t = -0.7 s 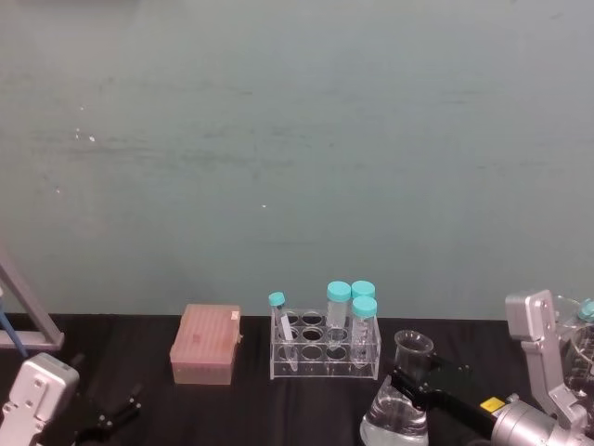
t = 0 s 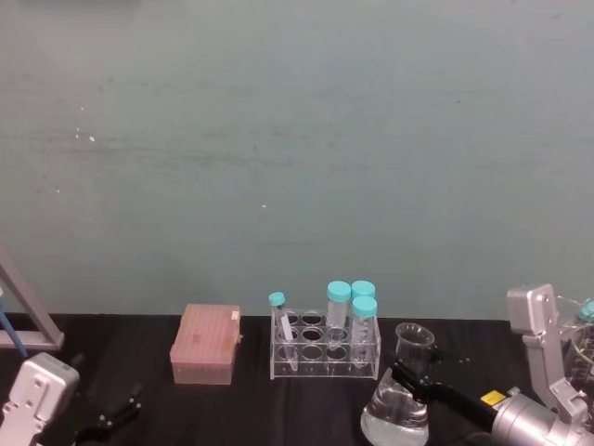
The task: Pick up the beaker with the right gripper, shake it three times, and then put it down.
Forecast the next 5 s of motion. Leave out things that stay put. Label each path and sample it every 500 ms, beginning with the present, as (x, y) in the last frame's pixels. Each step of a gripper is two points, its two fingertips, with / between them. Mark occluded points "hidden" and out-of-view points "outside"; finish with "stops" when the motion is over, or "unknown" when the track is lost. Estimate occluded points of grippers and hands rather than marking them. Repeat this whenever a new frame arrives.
clear conical flask with liquid: (401, 391) (400, 395) (399, 400) (399, 402) stops
robot's right gripper: (389, 357)/(409, 349) (388, 365)/(407, 356) (387, 367)/(406, 359) (387, 370)/(406, 361) (387, 369)/(407, 361) (388, 370)/(407, 361) (391, 369)/(410, 361) (392, 367)/(411, 358) (389, 368)/(409, 359) stops

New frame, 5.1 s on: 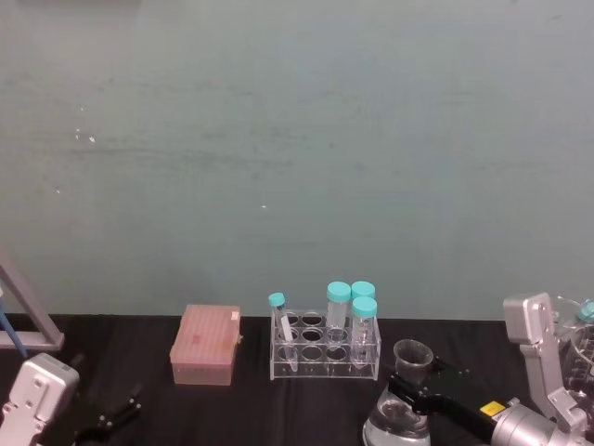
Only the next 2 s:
robot's right gripper: (386, 371)/(410, 359) (378, 376)/(420, 357) (379, 372)/(421, 350) (413, 325)/(460, 306) (495, 351)/(552, 342)

